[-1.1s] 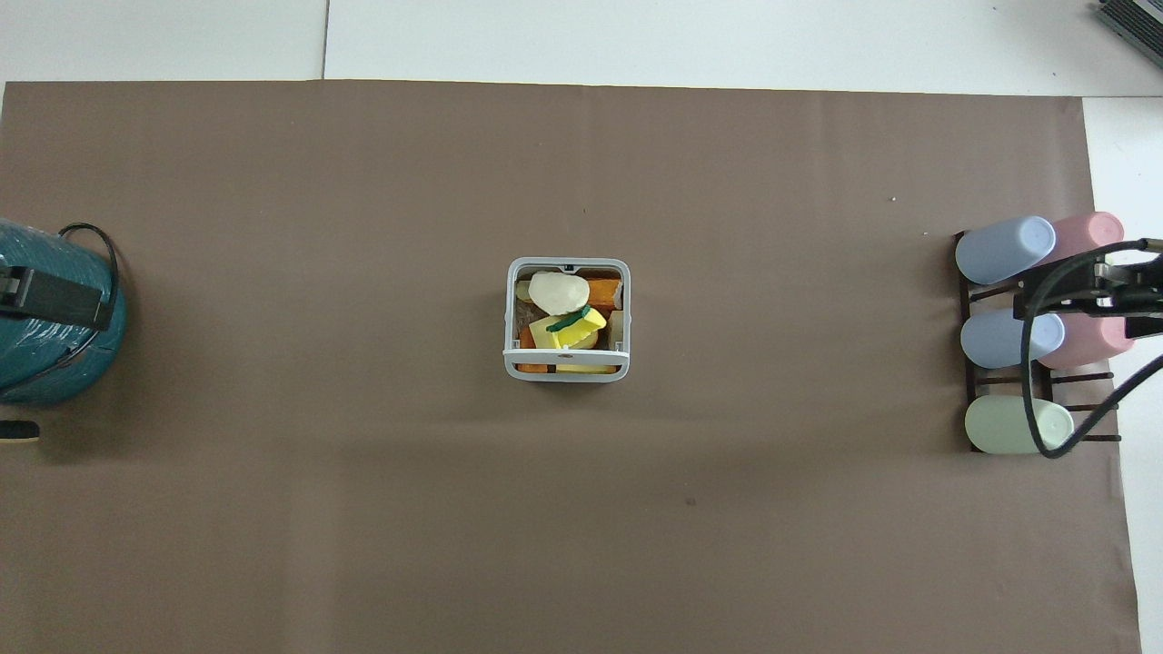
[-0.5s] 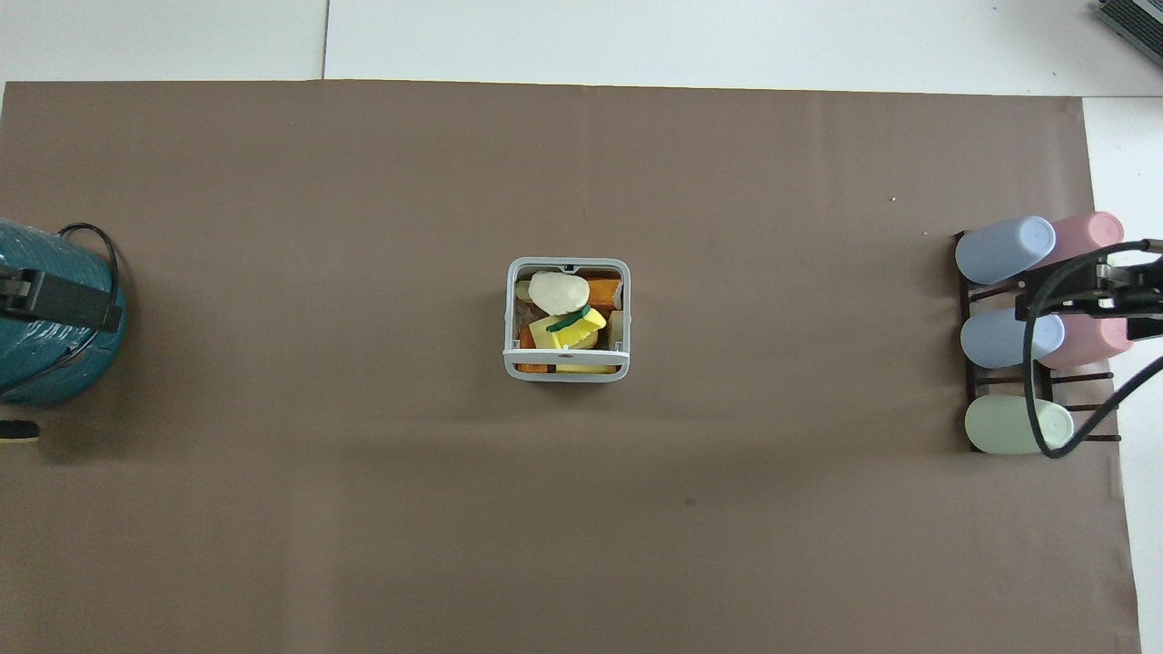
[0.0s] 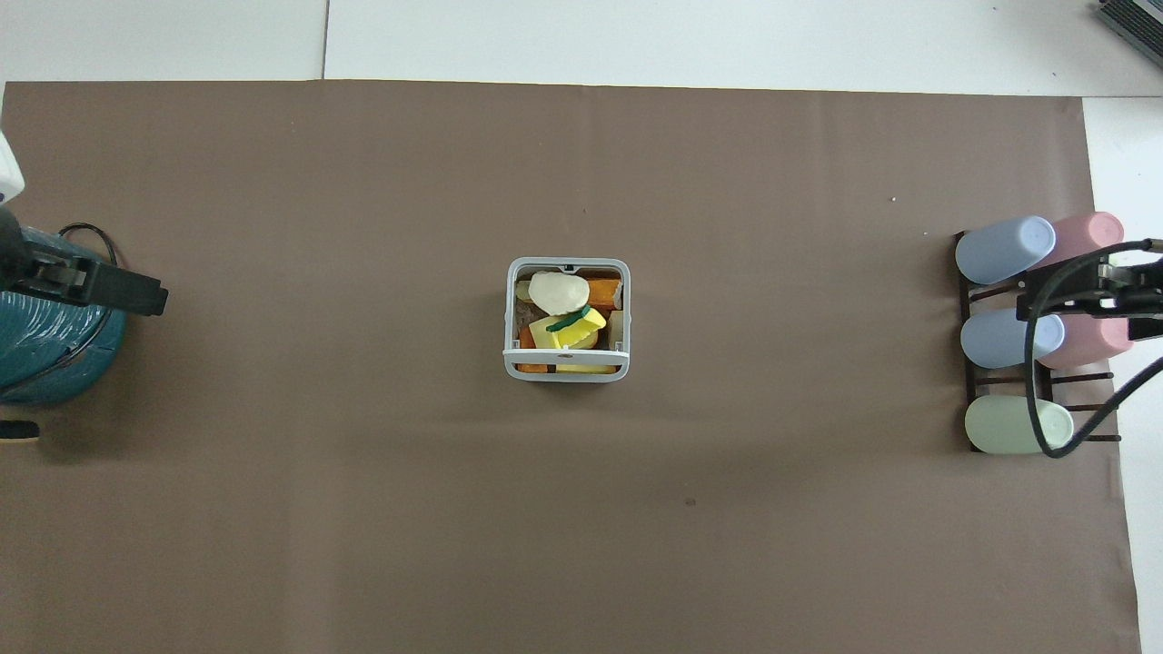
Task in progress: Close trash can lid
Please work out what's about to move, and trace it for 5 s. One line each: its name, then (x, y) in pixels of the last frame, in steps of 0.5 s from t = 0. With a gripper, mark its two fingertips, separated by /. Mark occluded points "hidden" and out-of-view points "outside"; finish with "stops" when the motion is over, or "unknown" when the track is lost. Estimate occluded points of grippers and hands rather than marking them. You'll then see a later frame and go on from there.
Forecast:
white trash can lid: (567, 358) (567, 358) (567, 358) (567, 358) (567, 358) (567, 353) (567, 332) (567, 323) stops
robot's left gripper: (157, 298)/(52, 275) (279, 293)/(221, 275) (393, 317)/(392, 316) (510, 360)/(509, 360) (548, 362)/(547, 362) (560, 346)/(559, 346) (568, 325)/(567, 325) (579, 314)/(578, 314) (582, 309)/(581, 309) (582, 308)/(581, 307) (559, 312)/(558, 312)

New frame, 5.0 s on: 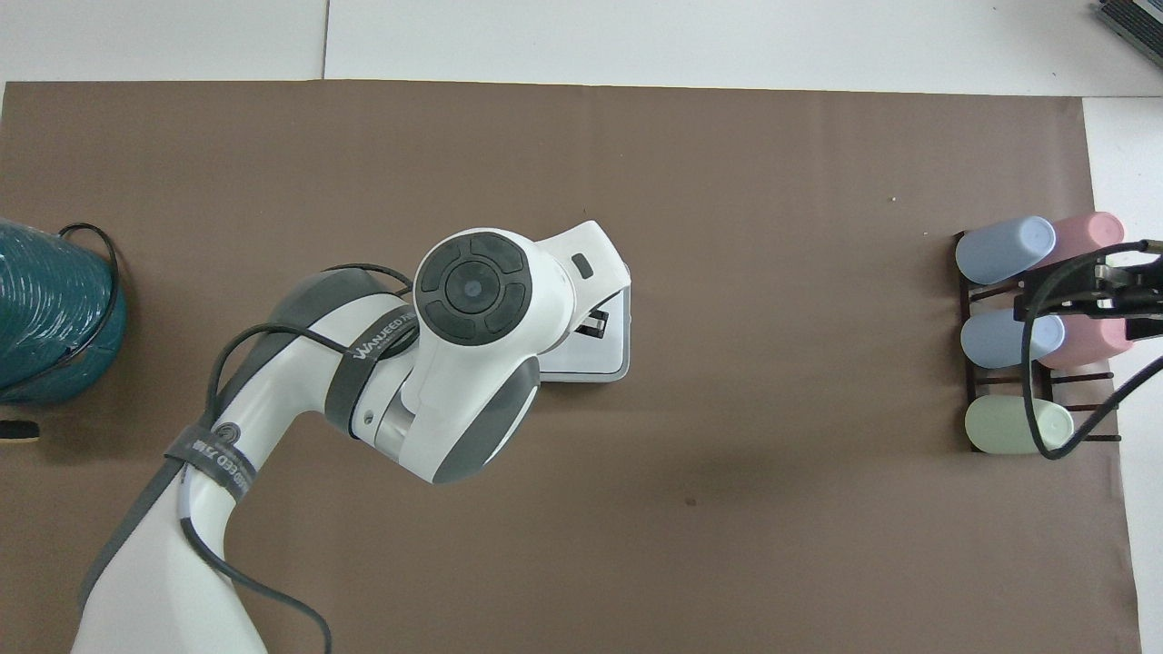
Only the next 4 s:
robot's left gripper: (556, 312)/(555, 312) (460, 298)/(430, 295) (359, 300)/(271, 291) (221, 321)/(129, 307) (112, 323)/(14, 307) (18, 334)/outside (46, 331)/outside (55, 328)/outside unknown

